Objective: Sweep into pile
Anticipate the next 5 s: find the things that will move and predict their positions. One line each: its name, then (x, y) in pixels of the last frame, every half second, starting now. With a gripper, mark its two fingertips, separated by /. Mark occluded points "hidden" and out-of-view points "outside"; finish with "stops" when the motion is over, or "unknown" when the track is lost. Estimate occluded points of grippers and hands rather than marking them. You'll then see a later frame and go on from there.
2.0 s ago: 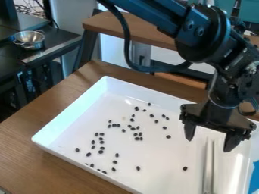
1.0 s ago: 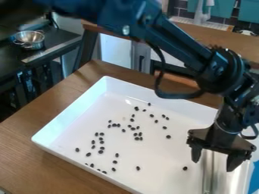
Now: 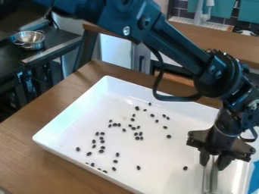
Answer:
silver metal bar: (210, 168) (208, 167) (164, 154) (118, 144) (73, 134) (94, 142) (151, 142) (171, 137) (176, 130) (176, 129) (171, 127)
small black beans: (124, 138) (125, 136) (123, 135) (110, 133) (96, 130) (91, 135) (90, 136) (90, 136) (92, 134) (95, 130) (95, 129)
white rectangular tray: (155, 142) (156, 140) (156, 140) (155, 141) (153, 143) (151, 146) (151, 147) (151, 147) (152, 145) (155, 142) (156, 141)
black robot gripper: (204, 166)/(220, 170) (201, 164)/(217, 168) (157, 148)/(172, 153) (112, 138)/(125, 144) (68, 129)/(80, 135) (91, 135)/(102, 139) (145, 135)/(159, 137) (165, 133)/(179, 135) (170, 127)/(183, 129) (169, 126)/(183, 128) (164, 124)/(178, 125)

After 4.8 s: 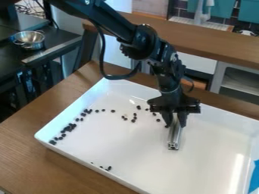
silver metal bar: (176, 129) (163, 124) (142, 120) (120, 119) (100, 120) (109, 122) (138, 125) (125, 145) (113, 148) (100, 145) (79, 134)
small black beans: (96, 129) (95, 129) (91, 128) (87, 127) (82, 127) (79, 127) (78, 127) (78, 127) (78, 127) (76, 126) (73, 124)
black robot gripper: (169, 126)/(183, 127) (157, 121)/(170, 122) (137, 117)/(149, 118) (115, 117)/(127, 117) (94, 118)/(107, 118) (103, 120)/(117, 120) (130, 124)/(146, 124) (118, 140)/(134, 143) (107, 142)/(121, 146) (93, 139)/(107, 142) (73, 127)/(86, 131)

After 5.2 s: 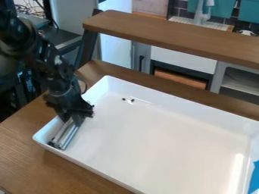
silver metal bar: (70, 130) (85, 126) (125, 115) (133, 113) (126, 111) (114, 111) (117, 114) (144, 118) (165, 131) (184, 147) (196, 157)
black robot gripper: (65, 122)/(78, 126) (79, 120)/(93, 123) (119, 112)/(133, 113) (126, 112)/(139, 113) (119, 109)/(132, 110) (108, 109)/(121, 110) (110, 112)/(123, 113) (136, 115)/(150, 116) (156, 127)/(175, 132) (175, 140)/(199, 150) (187, 148)/(214, 162)

